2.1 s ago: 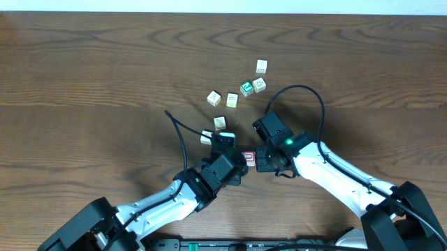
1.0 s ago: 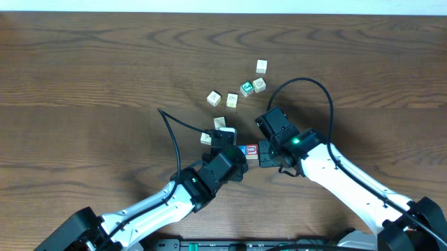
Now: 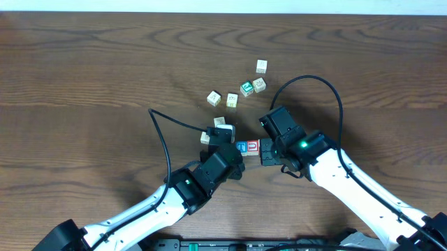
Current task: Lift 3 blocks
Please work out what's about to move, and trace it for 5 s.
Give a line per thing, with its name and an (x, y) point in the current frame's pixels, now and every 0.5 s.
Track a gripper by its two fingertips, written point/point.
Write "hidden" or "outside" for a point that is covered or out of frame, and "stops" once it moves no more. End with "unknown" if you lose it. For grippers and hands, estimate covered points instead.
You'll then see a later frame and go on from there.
blue T block: (242, 149) (243, 146) (243, 144) (244, 143) (243, 140) (243, 138) (243, 136) (242, 134) (243, 132) (243, 130) (243, 129)
red U block: (253, 148) (254, 145) (254, 143) (255, 142) (255, 139) (255, 137) (255, 135) (254, 134) (255, 132) (256, 130) (256, 128)
white picture block: hidden (265, 144) (266, 143) (266, 141) (267, 139) (267, 136) (266, 135) (266, 133) (267, 131) stops
robot's left gripper: (235, 150)/(236, 150) (236, 148)/(237, 148) (237, 146)/(238, 146) (237, 143)/(238, 143) (237, 142)/(238, 142) (236, 139)/(237, 140) (236, 139)/(237, 139) (235, 137)/(236, 137) (236, 133)/(237, 133) (236, 132)/(237, 132) (236, 130)/(237, 130)
robot's right gripper: (268, 150)/(268, 150) (270, 148)/(270, 148) (271, 146)/(271, 146) (272, 145)/(272, 145) (271, 142)/(271, 142) (271, 140)/(271, 140) (271, 140)/(271, 140) (270, 137)/(270, 137) (271, 135)/(271, 135) stops

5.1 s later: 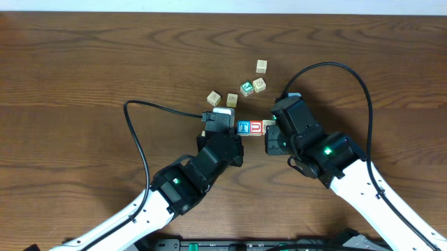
blue T block: (243, 128) (243, 128) (243, 129) (242, 130) (242, 131) (242, 132) (243, 135) (242, 137) (242, 138) stops
red U block: (256, 128) (256, 128) (256, 129) (255, 130) (255, 132) (256, 133) (255, 134) (255, 136) (255, 138) stops
white picture block: (268, 128) (268, 128) (268, 129) (268, 131) (268, 133) (268, 133) (267, 134) (267, 136) (267, 137) stops
robot's left gripper: (236, 130)/(237, 130) (236, 130)/(237, 130) (236, 130)/(237, 130) (235, 131)/(236, 131) (235, 133)/(236, 133) (235, 134)/(236, 134) (236, 136)/(237, 136) (236, 139)/(237, 139) (237, 141)/(238, 141) stops
robot's right gripper: (272, 132)/(272, 132) (272, 132)/(272, 132) (272, 132)/(272, 132) (271, 136)/(271, 136) (272, 138)/(272, 138) (272, 138)/(272, 138) (272, 138)/(272, 138) (271, 139)/(271, 139) (272, 141)/(272, 141) stops

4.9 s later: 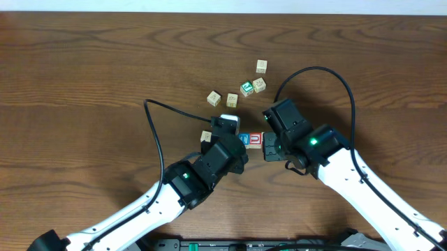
red U block: (255, 140) (255, 142) (256, 144) (256, 145) (257, 147) (258, 148) (258, 150) stops
robot's left gripper: (237, 142)/(238, 143) (237, 145)/(238, 145) (238, 146)/(239, 146) (239, 148)/(240, 148) (239, 149)/(240, 149) (241, 151)/(242, 151) stops
robot's right gripper: (272, 144)/(272, 144) (272, 145)/(272, 145) (273, 147)/(273, 147) (274, 149)/(274, 149) (274, 149)/(274, 149) (276, 152)/(276, 152) stops

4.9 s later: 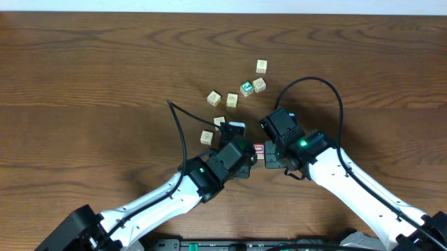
robot's right gripper: (276, 154)/(276, 154) (277, 157)/(277, 157) (277, 157)/(277, 157) (277, 157)/(277, 157) (277, 158)/(277, 158) (277, 158)/(277, 158) (276, 157)/(276, 157) (276, 160)/(276, 160) (275, 161)/(275, 161) (275, 163)/(275, 163) (274, 164)/(274, 164)

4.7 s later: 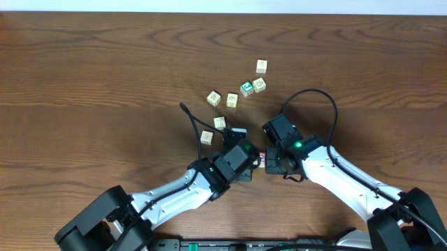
robot's left gripper: (243, 160)/(244, 160) (242, 161)/(243, 161) (243, 162)/(244, 162) (243, 164)/(244, 164) (243, 164)/(244, 164) (240, 168)/(242, 168) (232, 159)/(235, 159) (200, 119)/(216, 119) (193, 115)/(218, 115) (165, 95)/(191, 91) (115, 115)/(141, 107)
robot's right gripper: (276, 164)/(276, 164) (274, 164)/(274, 164) (275, 165)/(275, 165) (276, 169)/(276, 169) (276, 167)/(276, 167) (279, 171)/(279, 171) (282, 155)/(283, 155) (265, 121)/(294, 119) (263, 125)/(294, 122) stops

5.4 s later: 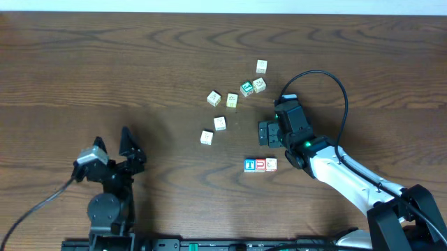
robot's left gripper: (101, 137)/(125, 127) (105, 149)/(126, 139) (107, 148)/(129, 139) stops
robot's right gripper: (262, 125)/(294, 123) (262, 125)/(294, 123) (262, 125)/(294, 123) (262, 125)/(294, 123) (271, 121)/(305, 119) (302, 121)/(341, 117) (327, 136)/(368, 138) (326, 143)/(365, 145) (322, 145)/(360, 145) stops

